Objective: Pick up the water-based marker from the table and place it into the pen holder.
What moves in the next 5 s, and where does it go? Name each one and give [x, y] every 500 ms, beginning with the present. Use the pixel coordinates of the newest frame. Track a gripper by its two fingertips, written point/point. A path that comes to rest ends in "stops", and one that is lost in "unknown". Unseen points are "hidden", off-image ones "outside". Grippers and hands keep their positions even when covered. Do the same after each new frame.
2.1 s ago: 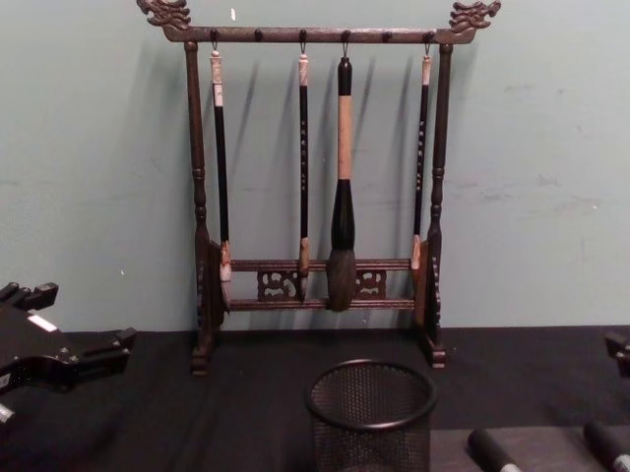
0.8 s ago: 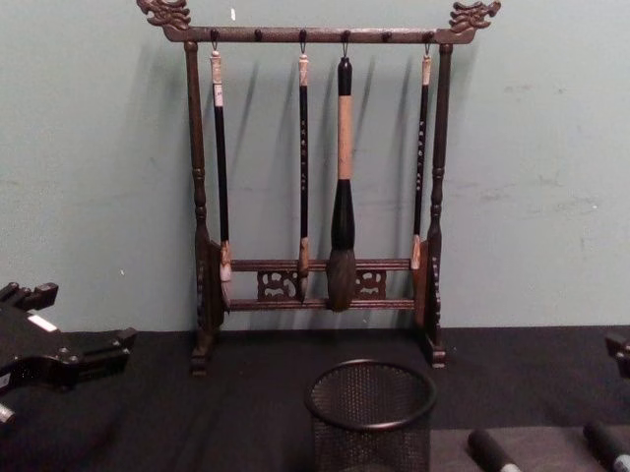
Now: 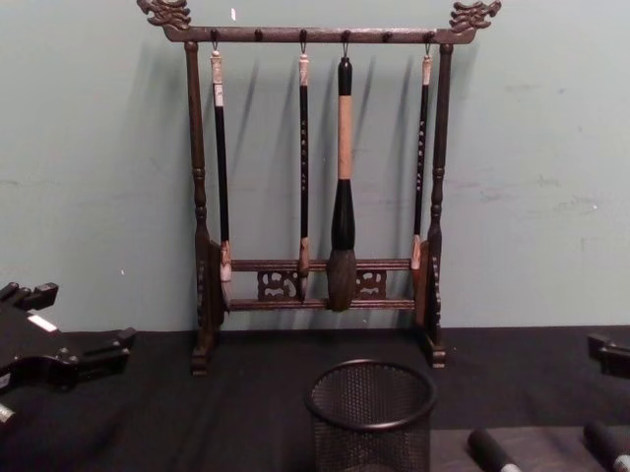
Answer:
black marker: [618, 457] [618, 457] [618, 457] [618, 457] [618, 457] [618, 457] [618, 457] [617, 458] [611, 460] [604, 462] [604, 460]
robot's right gripper: [597, 345]/outside [596, 371]/outside [586, 413]/outside [577, 444]/outside [574, 459]/outside [573, 470]/outside outside [577, 470]/outside [593, 463]/[618, 452] [599, 461]/[615, 454] [596, 456]/[612, 449]

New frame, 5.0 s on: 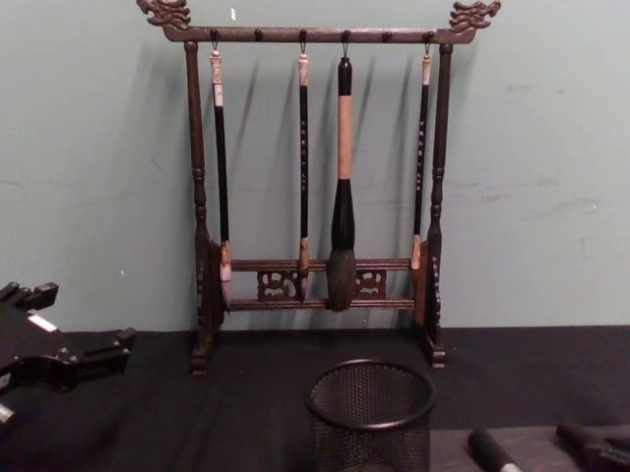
black marker: [604, 460] [606, 415] [608, 375] [611, 340] [591, 323] [549, 319] [483, 313] [428, 302] [385, 295] [352, 292] [345, 295]
robot's right gripper: [596, 456]/[612, 449] [583, 401]/[598, 394] [576, 362]/[591, 355] [581, 321]/[596, 314] [578, 302]/[593, 296] [517, 290]/[532, 282] [441, 281]/[455, 272] [387, 271]/[402, 262] [342, 263]/[357, 254] [312, 265]/[327, 255] [304, 271]/[319, 261]

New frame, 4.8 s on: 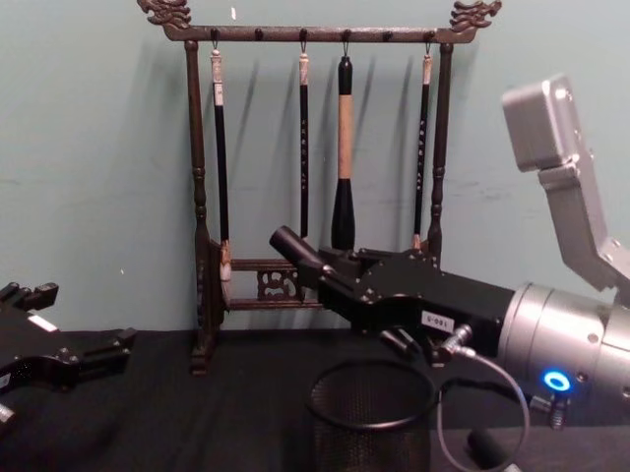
black marker: [345, 294] [344, 296] [375, 418] [386, 416] stops
robot's right gripper: [306, 269]/[321, 259] [304, 271]/[319, 261] [290, 278]/[329, 252] [281, 285]/[340, 246] [306, 281]/[365, 243] [356, 268]/[417, 235] [409, 273]/[476, 243] [465, 303]/[536, 270] [487, 325]/[559, 294] [487, 385]/[559, 353] [471, 430]/[540, 397]

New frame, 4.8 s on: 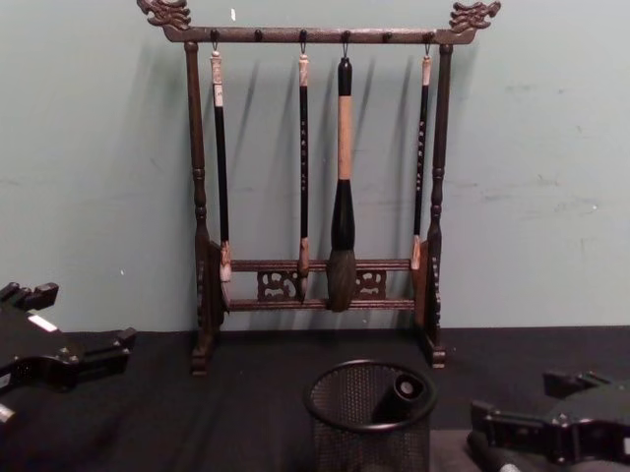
black marker: [503, 464] [503, 464] [503, 464] [503, 464] [503, 465] [502, 466] [502, 467] [500, 469] [509, 464] [523, 430] [531, 400]
robot's right gripper: [480, 414]/[550, 382] [464, 450]/[533, 417] [465, 468]/[534, 435] outside/[535, 447] outside/[535, 456] outside/[534, 456] outside/[520, 462] outside/[510, 469] [493, 470]/[508, 463] [498, 423]/[513, 416] [499, 375]/[515, 370]

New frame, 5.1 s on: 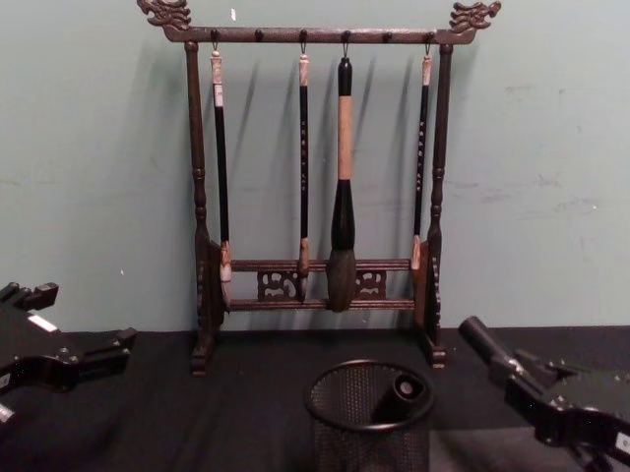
black marker: [391, 416] [391, 416] [391, 416] [391, 416] [391, 416] [391, 416] [391, 416] [387, 417] [380, 419] [373, 421] [372, 421]
black marker: [533, 394] [535, 372] [509, 351] [476, 330] [440, 310] [398, 296] [366, 297] [352, 322] [351, 363] [349, 403] [348, 411]
robot's right gripper: [499, 370]/[515, 365] [501, 340]/[517, 336] [490, 322]/[506, 317] [455, 298]/[470, 293] [411, 284]/[425, 278] [365, 272]/[380, 266] [332, 275]/[346, 268] [315, 278]/[329, 271] [310, 280]/[334, 268] [295, 287]/[348, 261] [291, 289]/[355, 258]

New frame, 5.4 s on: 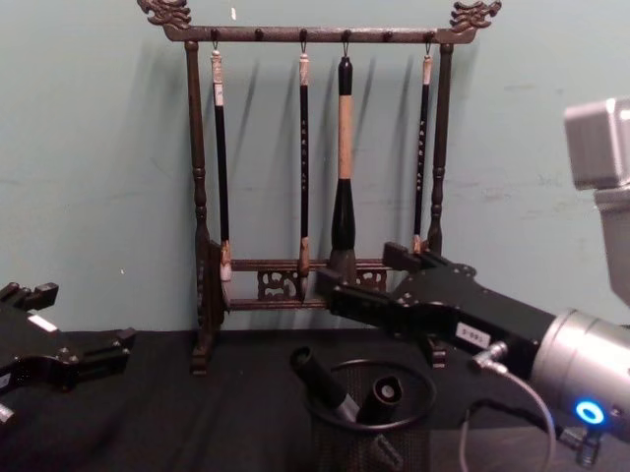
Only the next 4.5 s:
robot's right gripper: [322, 280]/[387, 252] [379, 275]/[446, 251] [440, 311]/[510, 285] [481, 354]/[553, 329] [495, 391]/[569, 363] [498, 398]/[572, 371] stops

